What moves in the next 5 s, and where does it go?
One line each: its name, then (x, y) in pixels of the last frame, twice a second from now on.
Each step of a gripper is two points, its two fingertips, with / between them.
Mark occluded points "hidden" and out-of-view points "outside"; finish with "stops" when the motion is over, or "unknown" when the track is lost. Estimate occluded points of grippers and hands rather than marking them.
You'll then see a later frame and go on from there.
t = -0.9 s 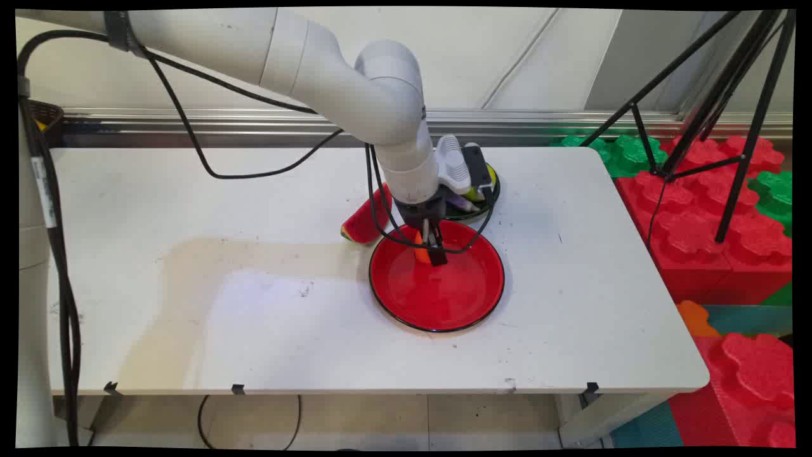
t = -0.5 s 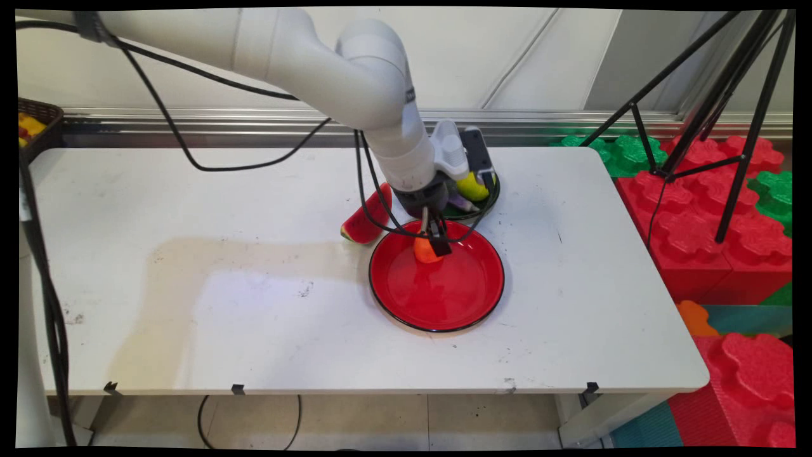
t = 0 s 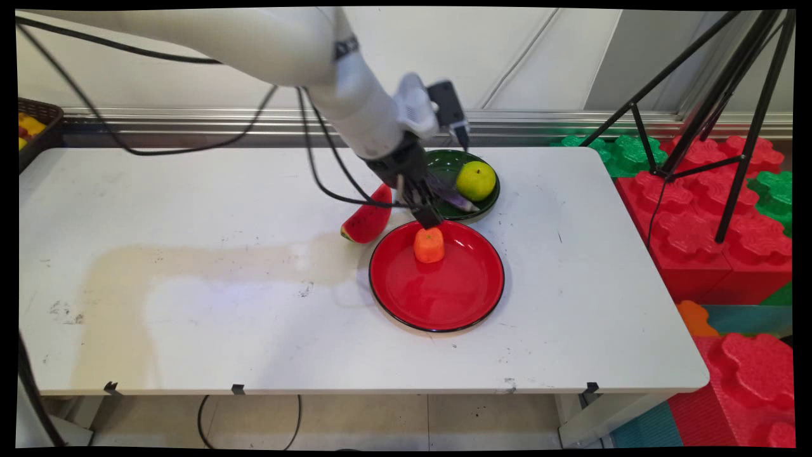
purple eggplant: (440, 185) (440, 185) (440, 185) (440, 185) (440, 185) (440, 185) (440, 185) (440, 185) (441, 186) (443, 182) (442, 161)
black robot gripper: (431, 225)/(426, 203) (400, 207)/(399, 186) (386, 184)/(388, 165) (392, 165)/(392, 147) (401, 164)/(400, 146) (410, 179)/(409, 160) (413, 182)/(418, 163) (415, 187)/(426, 169) (416, 192)/(427, 175) (418, 187)/(424, 172) (419, 167)/(423, 152)

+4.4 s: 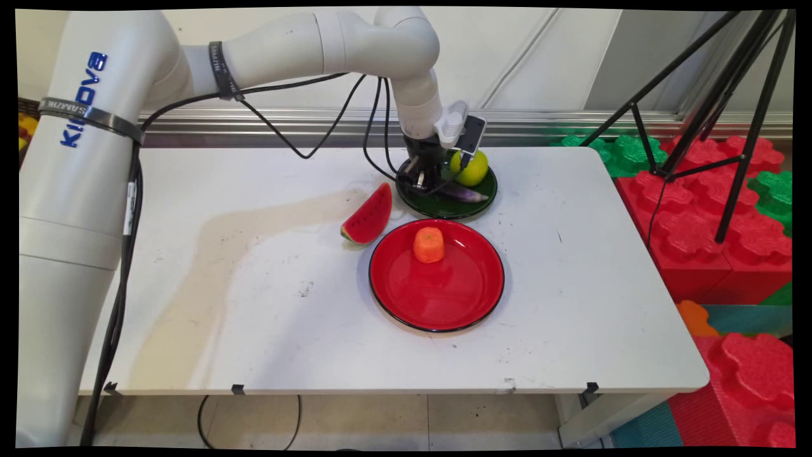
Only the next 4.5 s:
purple eggplant: (443, 187) (442, 165) (442, 144) (438, 127) (431, 129) (428, 158) (430, 191) (439, 228) (450, 261) (457, 274)
black robot gripper: (417, 190)/(424, 176) (418, 171)/(423, 156) (419, 151)/(423, 136) (415, 136)/(418, 119) (404, 139)/(406, 121) (400, 171)/(403, 151) (404, 207)/(406, 184) (419, 249)/(421, 223) (431, 281)/(433, 254) (436, 294)/(439, 267)

